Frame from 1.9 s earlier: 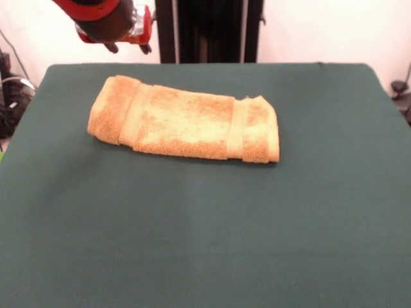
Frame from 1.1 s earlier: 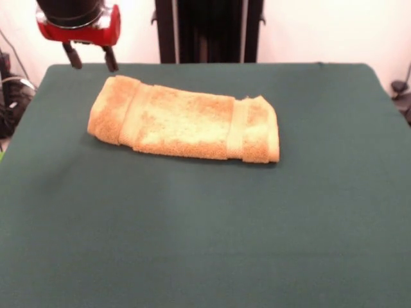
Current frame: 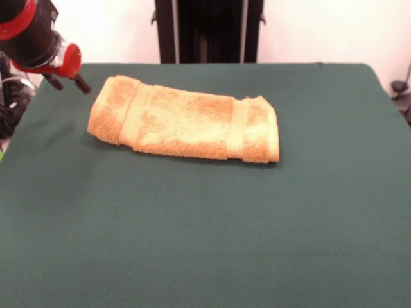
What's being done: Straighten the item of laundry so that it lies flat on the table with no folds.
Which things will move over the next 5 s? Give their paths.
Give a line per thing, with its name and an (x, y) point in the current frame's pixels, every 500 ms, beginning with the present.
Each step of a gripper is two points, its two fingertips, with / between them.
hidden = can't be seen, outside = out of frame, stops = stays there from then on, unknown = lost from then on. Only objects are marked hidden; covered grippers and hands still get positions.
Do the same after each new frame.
orange towel: (184, 121) (186, 121) (188, 121) (189, 121) (193, 122) (196, 126) (199, 128) (197, 128) (198, 128) (201, 129) (204, 132)
red and black gripper: (60, 89)/(88, 92) (91, 99)/(107, 95) (109, 100)/(121, 91) (119, 100)/(130, 91) (132, 102)/(145, 96) (150, 112)/(164, 108) (160, 114)/(175, 111) (158, 113)/(175, 111) (160, 112)/(175, 113) (169, 112)/(178, 114) (179, 114)/(187, 114)

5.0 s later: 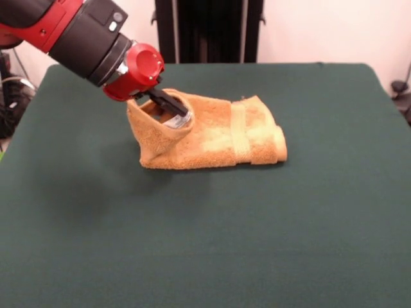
orange towel: (204, 132) (209, 138) (218, 147) (228, 146) (233, 146) (234, 158) (244, 161) (257, 155) (255, 157) (261, 146) (296, 108)
red and black gripper: (179, 114)/(187, 114) (195, 116)/(203, 114) (191, 103)/(198, 100) (209, 94)/(216, 90) (223, 91)/(230, 86) (237, 108)/(243, 104) (275, 121)/(283, 121) (317, 125)/(325, 129) (317, 131)/(323, 135) (317, 102)/(324, 106) outside

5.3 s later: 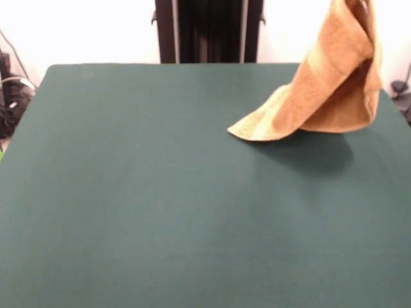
orange towel: (321, 82) (313, 78) (291, 79) (242, 86) (164, 100) (97, 113) (79, 122) (65, 136) (93, 165) (118, 185) (134, 190)
red and black gripper: outside outside outside outside outside outside outside outside (130, 63)/(141, 75) (177, 110)/(187, 120) (209, 127)/(218, 136)

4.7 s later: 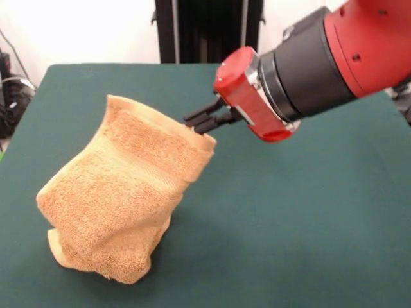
orange towel: (125, 188) (141, 191) (177, 196) (201, 204) (227, 198) (231, 195) (188, 146) (66, 132) (5, 127) (25, 103) (36, 101)
red and black gripper: (187, 121)/(196, 130) (224, 130)/(233, 139) (280, 126)/(288, 135) (316, 121)/(324, 131) (341, 119)/(349, 126) (337, 99)/(346, 108) outside outside outside outside (66, 1)/(76, 9)

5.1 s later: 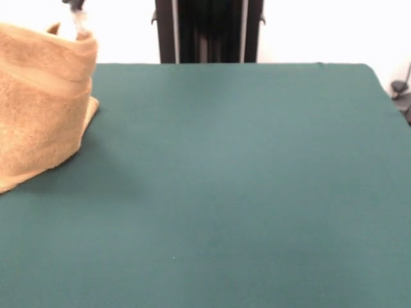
orange towel: (37, 102) (55, 109) (74, 123) (99, 143) (124, 154) (138, 162) stops
red and black gripper: (66, 1)/(76, 9) (118, 26)/(128, 36) (158, 60)/(166, 69) (196, 93)/(205, 101) (235, 116)/(243, 122) (247, 125)/(272, 145) (258, 129)/(286, 152) (248, 101)/(279, 128) (148, 34)/(184, 69) (50, 0)/(76, 14) (67, 7)/(94, 30)

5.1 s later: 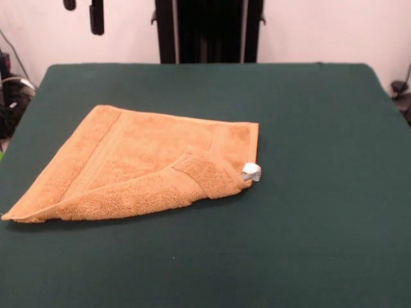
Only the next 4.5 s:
red and black gripper: (70, 8)/(98, 33) (84, 15)/(105, 31) (79, 1)/(96, 6) (72, 23)/(78, 25) (61, 51)/(68, 52) (74, 90)/(82, 92) (111, 121)/(120, 123) (154, 141)/(164, 143) (173, 157)/(183, 159) (146, 141)/(156, 143)

